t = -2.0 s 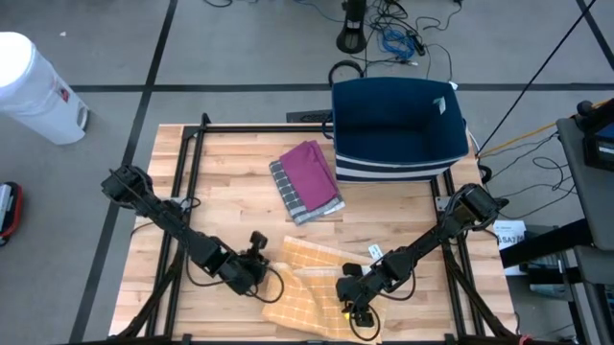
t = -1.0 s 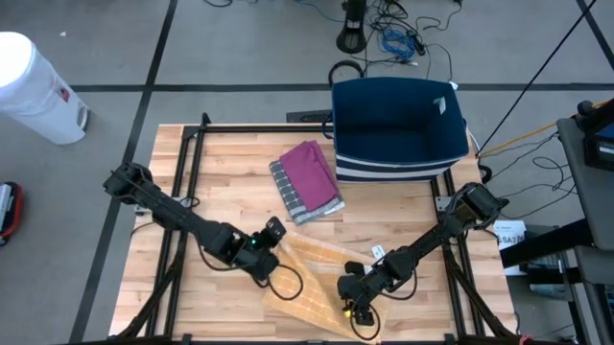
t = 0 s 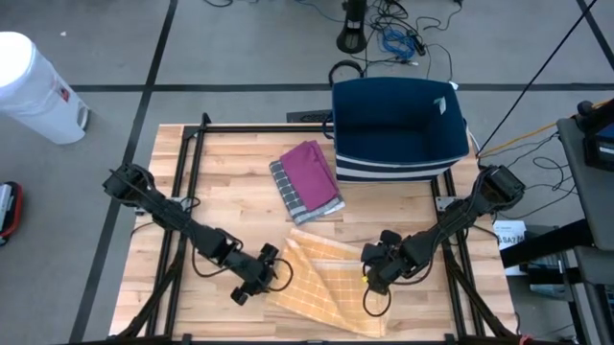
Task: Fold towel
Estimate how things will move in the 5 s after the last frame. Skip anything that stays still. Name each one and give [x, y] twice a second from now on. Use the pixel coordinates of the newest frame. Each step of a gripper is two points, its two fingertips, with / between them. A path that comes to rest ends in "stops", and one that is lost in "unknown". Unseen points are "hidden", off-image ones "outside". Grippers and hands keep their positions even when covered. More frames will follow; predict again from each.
orange checkered towel: [330, 282] [330, 282] [331, 282] [331, 282] [332, 283] [333, 282] [338, 279] [347, 276] [352, 274] [353, 272] [356, 268]
robot's left gripper: [277, 280]/[269, 293] [278, 280]/[269, 293] [282, 279]/[274, 292] [279, 274]/[272, 287] [278, 274]/[271, 287] [278, 271]/[272, 284] [281, 260]/[276, 274] [282, 260]/[276, 274] [288, 272]/[280, 286] [300, 267]/[293, 281] [303, 279]/[295, 291]
robot's right gripper: [369, 271]/[373, 258] [369, 273]/[372, 263] [367, 273]/[368, 272] [366, 272]/[367, 266] [365, 273]/[365, 270] [365, 274]/[365, 274] [396, 261]/[396, 261] [397, 268]/[399, 266] [398, 265]/[405, 256] [370, 298]/[375, 288] [381, 295]/[385, 286]

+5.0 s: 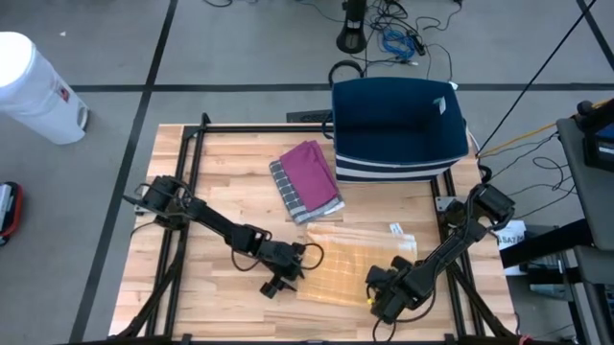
orange checkered towel: [356, 268] [354, 245] [344, 256] [354, 255] [372, 245] stops
robot's left gripper: [303, 279]/[295, 291] [299, 295]/[290, 307] [304, 251]/[301, 265] [298, 273]/[290, 286] [297, 262]/[291, 276] [313, 242]/[310, 256] [315, 237]/[316, 250] [314, 239]/[315, 249] [315, 237]/[317, 246] [315, 237]/[316, 242] [314, 239]/[314, 239]
robot's right gripper: [381, 295]/[385, 286] [392, 250]/[396, 243] [337, 282]/[339, 273] [353, 293]/[355, 284] [381, 272]/[383, 264] [341, 283]/[343, 274] stops

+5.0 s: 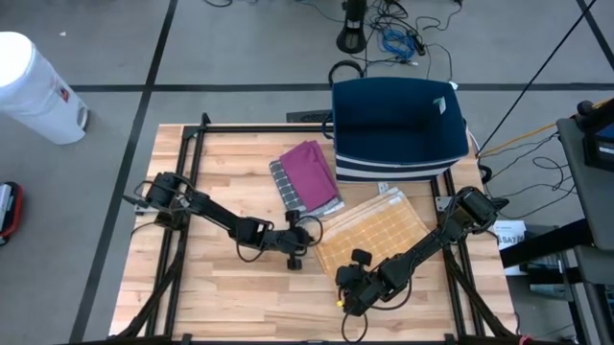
robot's left gripper: [314, 239]/[314, 239] [313, 237]/[313, 237] [315, 239]/[315, 239] [314, 247]/[314, 247] [310, 238]/[310, 238] [305, 223]/[304, 226] [300, 222]/[299, 227] [300, 222]/[298, 227] [300, 223]/[298, 228] [300, 222]/[299, 226] [304, 264]/[301, 269]
robot's right gripper: [340, 287]/[342, 278] [337, 289]/[338, 283] [324, 281]/[329, 268] [332, 269]/[335, 262] [335, 275]/[335, 275] [327, 283]/[329, 277] [324, 294]/[326, 281] [326, 293]/[328, 281] [325, 288]/[327, 279] [329, 290]/[329, 290] [332, 294]/[332, 294]

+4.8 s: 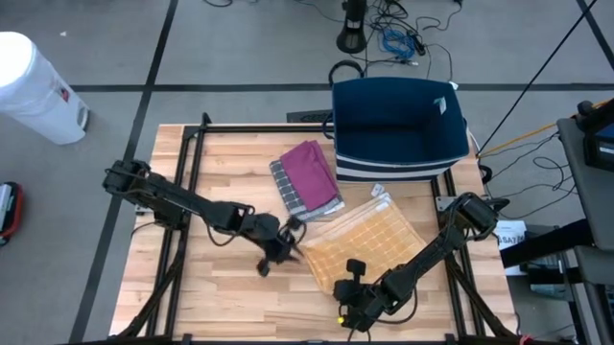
orange checkered towel: [366, 248] [364, 252] [352, 260] [349, 265] [349, 262] [345, 256] [341, 250] [328, 264] [323, 272] [328, 274] [334, 273]
robot's left gripper: [304, 249]/[301, 254] [313, 272]/[306, 280] [314, 283]/[303, 296] [308, 281]/[300, 290] [307, 277]/[303, 281] [308, 268]/[308, 268] [307, 236]/[307, 236] [289, 266]/[289, 266] [288, 269]/[288, 269] [307, 250]/[307, 250] [318, 241]/[318, 241]
robot's right gripper: [333, 293]/[333, 293] [329, 297]/[329, 297] [317, 292]/[317, 292] [320, 285]/[320, 285] [341, 276]/[341, 276] [348, 276]/[348, 276] [355, 258]/[355, 258] [342, 295]/[342, 295] [331, 305]/[331, 305] [340, 296]/[340, 296] [341, 296]/[341, 296]

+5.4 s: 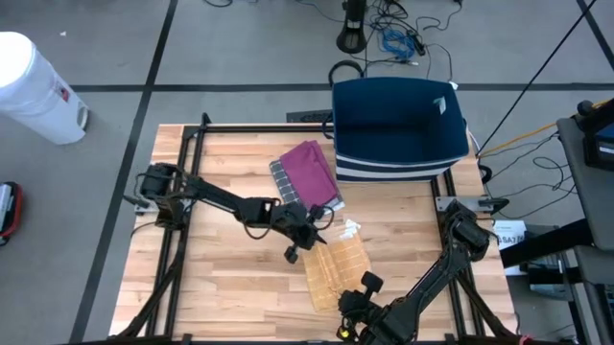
robot's left gripper: [325, 242]/[325, 242] [337, 238]/[337, 238] [340, 237]/[340, 237] [342, 237]/[342, 237] [343, 236]/[343, 236] [342, 236]/[342, 236] [341, 236]/[341, 236] [341, 237]/[340, 237] [340, 239]/[340, 239] [338, 239]/[337, 242] [342, 233]/[336, 247]
robot's right gripper: [342, 298]/[342, 298] [349, 296]/[349, 296] [355, 300]/[359, 294] [356, 297]/[361, 290] [353, 292]/[357, 288] [337, 296]/[340, 290] [349, 305]/[353, 298] [326, 276]/[335, 265] [328, 254]/[335, 247] [333, 252]/[333, 252] [346, 255]/[346, 255]

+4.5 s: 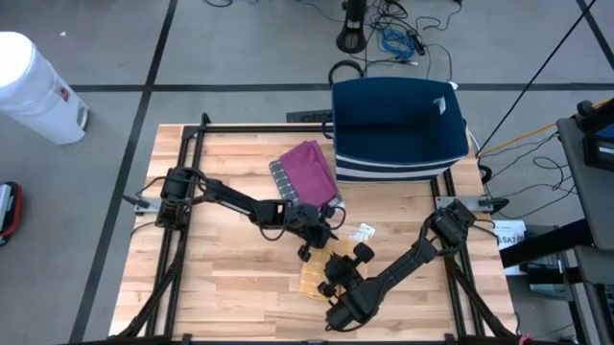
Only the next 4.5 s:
orange checkered towel: [334, 267] [337, 268] [343, 268] [345, 266] stops
robot's left gripper: [338, 239]/[337, 242] [342, 233]/[336, 247] [333, 252]/[325, 265] [333, 260]/[325, 272] [334, 254]/[326, 266] [332, 254]/[324, 267] [332, 253]/[325, 266] [335, 252]/[328, 266] [332, 262]/[324, 275] [324, 280]/[314, 293]
robot's right gripper: [333, 252]/[333, 252] [346, 255]/[346, 255] [358, 257]/[358, 257] [360, 257]/[361, 257] [366, 259]/[367, 259] [379, 276]/[387, 271] [349, 278]/[356, 271] [340, 315]/[344, 305] [346, 313]/[349, 302] [352, 311]/[354, 300]

